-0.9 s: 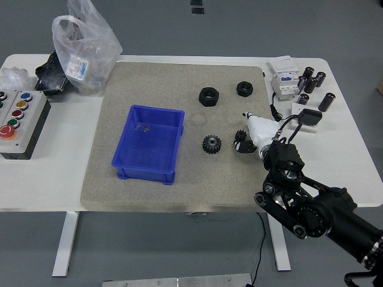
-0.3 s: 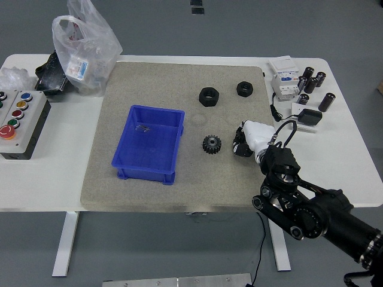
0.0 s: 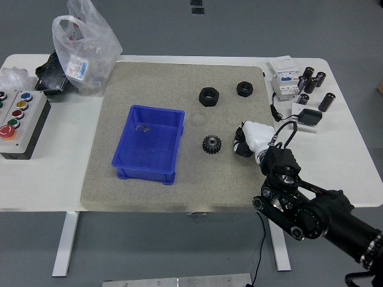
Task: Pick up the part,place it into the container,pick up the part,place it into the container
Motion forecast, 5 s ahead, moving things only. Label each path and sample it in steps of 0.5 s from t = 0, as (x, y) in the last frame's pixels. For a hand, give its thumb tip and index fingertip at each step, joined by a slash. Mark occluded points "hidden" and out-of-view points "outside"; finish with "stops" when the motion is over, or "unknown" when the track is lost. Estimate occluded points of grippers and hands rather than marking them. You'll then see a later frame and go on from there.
small black gear: (240, 136) (194, 121) (160, 132) hidden (174, 146) (174, 146) (174, 146) (174, 146) (174, 146) hidden (170, 146)
large black gear: (212, 144) (212, 144) hidden hidden (212, 144) (212, 144) (212, 144) (211, 143) (191, 124) (169, 128) (158, 149)
white and black robot hand: (235, 142)/(240, 129) (191, 128)/(191, 113) (160, 139)/(155, 124) (163, 136)/(158, 117) (204, 137)/(207, 114) (211, 147)/(221, 121) (202, 153)/(212, 126) (205, 152)/(211, 129) (190, 136)/(191, 112) (171, 133)/(167, 106) (174, 120)/(173, 92)

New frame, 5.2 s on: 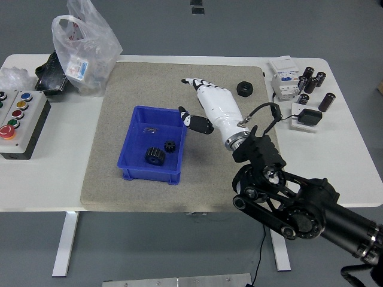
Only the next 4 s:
white and black robot hand: (180, 108)/(183, 81) (248, 97)/(254, 75) (284, 124)/(281, 107) (287, 124)/(284, 107) (293, 124)/(291, 107) (301, 119)/(300, 102) (313, 111)/(311, 94) (305, 106)/(300, 85) (300, 103)/(296, 83)

